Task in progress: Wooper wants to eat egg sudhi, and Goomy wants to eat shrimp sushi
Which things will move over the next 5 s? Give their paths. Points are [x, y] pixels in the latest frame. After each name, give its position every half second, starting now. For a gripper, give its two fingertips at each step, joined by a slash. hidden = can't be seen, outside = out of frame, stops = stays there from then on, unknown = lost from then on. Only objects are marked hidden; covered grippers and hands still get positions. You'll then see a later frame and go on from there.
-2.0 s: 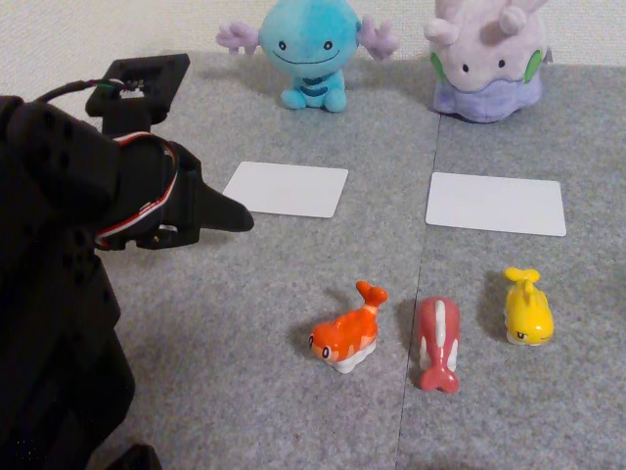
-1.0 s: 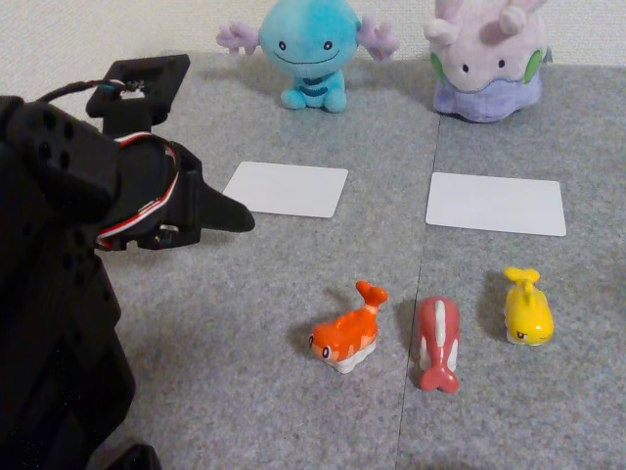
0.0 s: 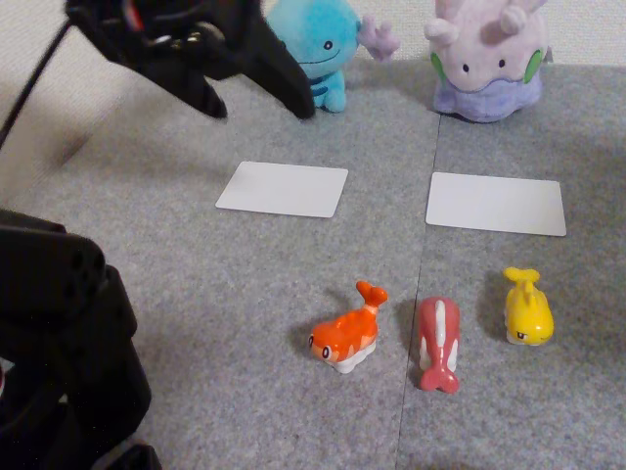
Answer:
gripper: [231, 128]/[283, 127] [325, 228]/[387, 231] [326, 287]/[391, 298] [330, 319]/[390, 335] [327, 318]/[386, 335] [294, 346]/[350, 361] [294, 346]/[350, 362] [352, 230]/[417, 240] [457, 295]/[522, 297] [483, 339]/[543, 342] [496, 337]/[519, 339]

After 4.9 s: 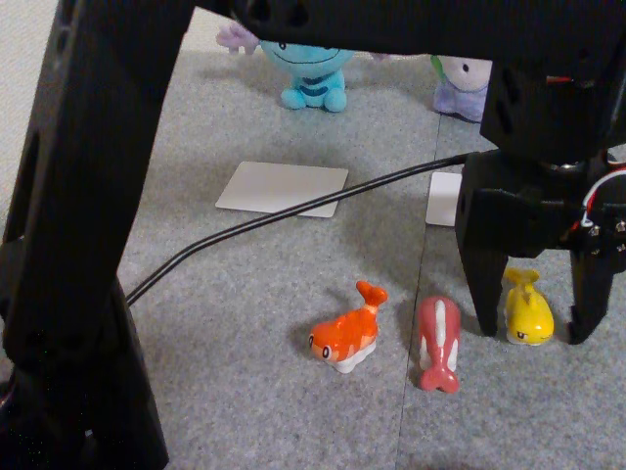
yellow fish figurine: [528, 308] [517, 308] [442, 201] [300, 126] [273, 164] [280, 179] [280, 179] [280, 179] [280, 179] hidden [280, 179]
orange fish figurine: [348, 331] [348, 331] [348, 331] [348, 331] [348, 331] [348, 331] [348, 331] [348, 331] [348, 331] [349, 332] [359, 317]
gripper: [496, 339]/[536, 341] [499, 337]/[501, 337] [455, 242]/[457, 242] [281, 145]/[282, 145] [271, 197]/[272, 197] [270, 202]/[319, 204] [250, 88]/[316, 86] [228, 107]/[306, 105] [265, 248]/[351, 251] [310, 354]/[394, 373] [337, 365]/[340, 366]

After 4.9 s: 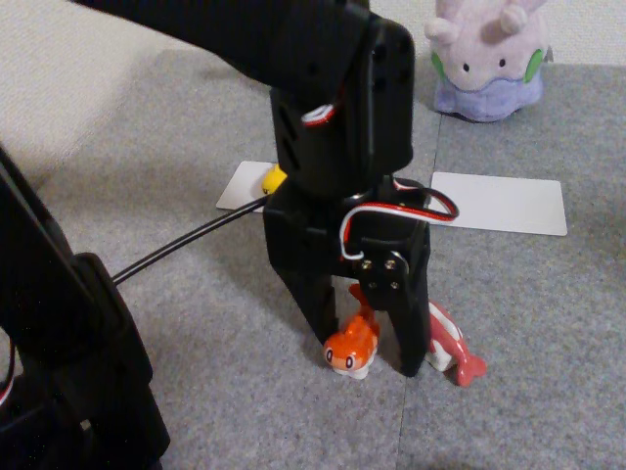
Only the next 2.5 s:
orange fish figurine: [354, 337] [379, 239] [404, 141] [433, 98] [465, 137] [497, 175]
gripper: [334, 368]/[360, 374] [332, 350]/[334, 350] [333, 146]/[335, 146] [453, 141]/[455, 141] [481, 193]/[482, 193] [485, 201]/[535, 197]

